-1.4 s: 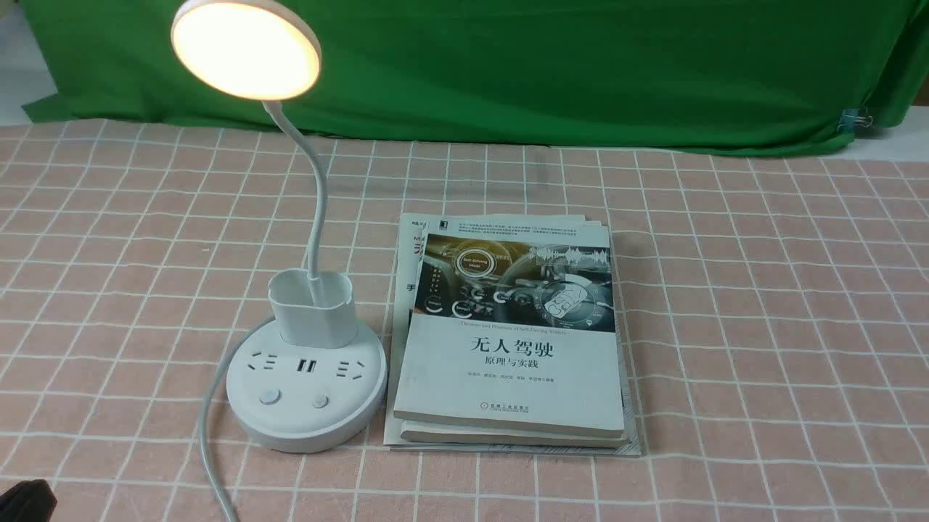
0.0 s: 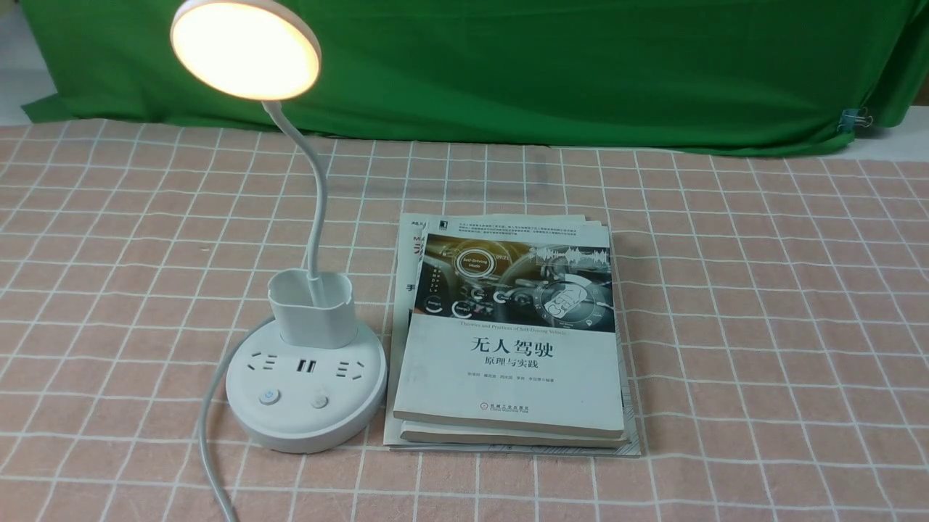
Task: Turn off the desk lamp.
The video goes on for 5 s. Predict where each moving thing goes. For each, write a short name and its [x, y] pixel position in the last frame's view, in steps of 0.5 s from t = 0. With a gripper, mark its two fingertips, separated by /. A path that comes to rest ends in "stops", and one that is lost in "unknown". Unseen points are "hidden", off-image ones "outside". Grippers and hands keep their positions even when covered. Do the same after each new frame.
robot's left gripper: outside outside [141, 419]/[142, 419] [276, 409]/[277, 409] [324, 389]/[325, 389] [331, 386]/[331, 386] [332, 381]/[333, 381] [331, 386]/[332, 386] stops

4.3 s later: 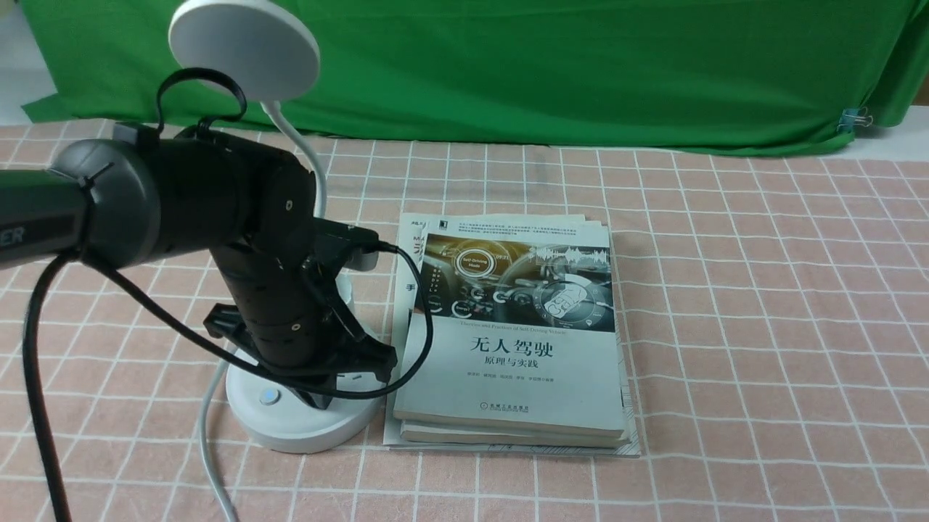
robot's left gripper: [330, 390]/[330, 390] [330, 390]/[330, 390] [311, 372]/[311, 373] [235, 410]/[236, 410] [193, 432]/[193, 433] [74, 410]/[75, 410] outside [3, 489]/[4, 489] stops

